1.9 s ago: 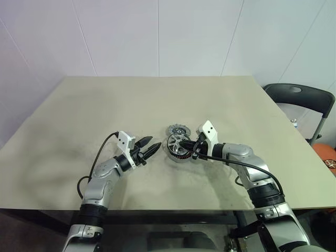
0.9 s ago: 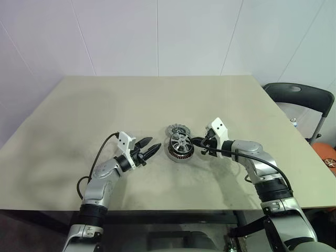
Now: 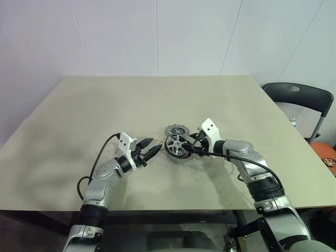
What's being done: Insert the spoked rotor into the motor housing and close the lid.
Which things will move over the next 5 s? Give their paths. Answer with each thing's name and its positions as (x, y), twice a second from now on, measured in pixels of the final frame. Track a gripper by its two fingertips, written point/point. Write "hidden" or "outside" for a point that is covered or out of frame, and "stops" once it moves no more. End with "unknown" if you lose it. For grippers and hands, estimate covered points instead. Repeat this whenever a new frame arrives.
spoked rotor: (177, 146) (174, 148) (175, 147) (177, 146) (177, 146) (176, 146) (177, 147) (182, 149) (185, 145) (188, 143) (183, 142)
right gripper: (182, 145)/(189, 135) (178, 145)/(182, 140) (181, 144)/(183, 141) (185, 143)/(187, 141) (182, 140)/(184, 138) (184, 144)/(186, 141) (183, 144)/(183, 139) (186, 147)/(185, 141) (187, 142)/(185, 137) (190, 140)/(189, 135) (185, 138)/(183, 134)

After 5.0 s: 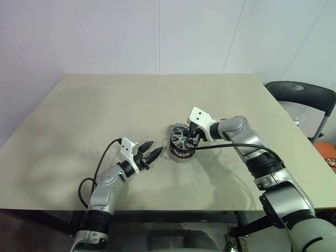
spoked rotor: (183, 142) (183, 144) (183, 145) (183, 145) (182, 145) (181, 146) (182, 148) (180, 148) (180, 148) (175, 148) (178, 145)
right gripper: (185, 138)/(183, 133) (185, 141)/(184, 136) (186, 143)/(184, 138) (185, 144)/(183, 138) (184, 145)/(183, 139) (184, 147)/(182, 141) (186, 148)/(184, 143) (185, 148)/(183, 142) (184, 146)/(182, 141) (178, 142)/(176, 138) (181, 140)/(178, 135)

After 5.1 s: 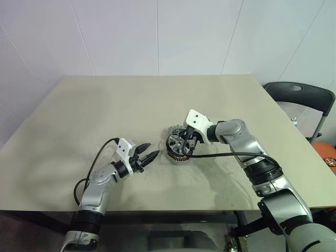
spoked rotor: (179, 145) (181, 146) (183, 147) (183, 150) (181, 151) stops
left gripper: (151, 143)/(160, 150) (151, 143)/(159, 150) (150, 144)/(159, 151) (150, 144)/(159, 151) (150, 144)/(159, 151) (150, 144)/(158, 151) (151, 138)/(160, 145) (151, 136)/(160, 143) (152, 137)/(161, 146) (149, 142)/(161, 157) (150, 145)/(161, 158)
right gripper: (182, 139)/(179, 134) (183, 142)/(181, 137) (186, 144)/(184, 138) (187, 146)/(184, 140) (184, 146)/(183, 143) (179, 137)/(180, 134) (180, 147)/(179, 141) (180, 154)/(180, 147) (181, 152)/(180, 145) (180, 151)/(186, 141) (187, 160)/(189, 143)

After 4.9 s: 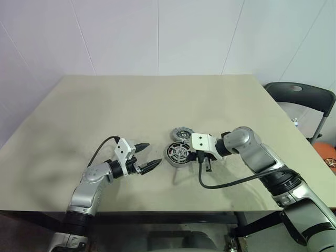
round gray motor lid: (183, 135) (184, 135) (190, 140) (195, 145) (200, 150) (204, 155) (204, 154) (204, 154) (204, 154) (203, 153) (203, 148)
left gripper: (150, 144)/(162, 159) (154, 148)/(158, 153) (154, 147)/(157, 151) (154, 146)/(157, 149) (154, 145)/(156, 148) (157, 146)/(159, 148) (168, 146)/(169, 149) (173, 147)/(174, 149) (168, 149)/(169, 152) stops
right gripper: (186, 158)/(189, 143) (190, 170)/(190, 143) (187, 168)/(188, 145) (184, 167)/(186, 148) (179, 166)/(183, 149) (177, 165)/(182, 148) (189, 157)/(194, 146) (199, 168)/(205, 162) (200, 169)/(207, 164) (197, 162)/(201, 160) (196, 157)/(200, 155)

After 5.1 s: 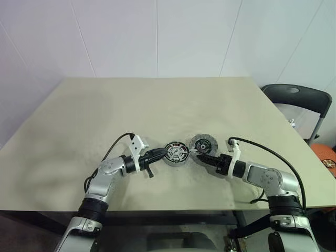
spoked rotor: (176, 152) (169, 141) (172, 139) (177, 142) (177, 144) (177, 144) (177, 144) hidden hidden hidden hidden
round motor housing: (176, 154) (172, 142) (173, 140) (176, 143) (177, 146) (176, 146) (177, 146) (178, 145) (176, 145) (174, 146) (169, 146)
round gray motor lid: (203, 146) (190, 125) (195, 129) (199, 133) (195, 131) (190, 131) (178, 141) (178, 142) (176, 143) (174, 142) (169, 143)
left gripper: (166, 149)/(168, 152) (165, 150)/(167, 152) (165, 150)/(167, 153) (164, 151)/(166, 154) (164, 152)/(166, 154) (163, 152)/(165, 155) (163, 151)/(165, 153) (157, 144)/(160, 148) (147, 137)/(159, 151) stops
right gripper: (196, 156)/(200, 154) (183, 139)/(186, 137) (189, 142)/(192, 139) (193, 144)/(196, 142) (190, 139)/(193, 136) (188, 138)/(191, 135) (176, 143)/(183, 137) (177, 134)/(184, 129) (171, 142)/(181, 137) (170, 146)/(179, 137) (167, 149)/(177, 140)

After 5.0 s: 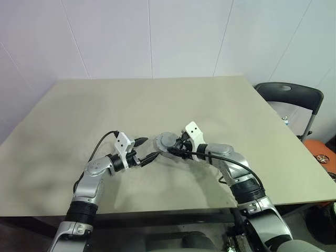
round gray motor lid: (169, 143) (168, 143) (167, 143) (167, 143) (169, 143) (170, 144) (169, 145) (171, 144) (172, 144) (173, 145) (175, 146)
right gripper: (167, 149)/(177, 140) (166, 147)/(176, 138) (161, 147)/(172, 138) (158, 146)/(171, 138) (161, 145)/(173, 137) (162, 145)/(173, 136) (164, 147)/(173, 137) (167, 147)/(175, 137) (166, 147)/(176, 137) (167, 147)/(177, 137) (170, 149)/(179, 138)

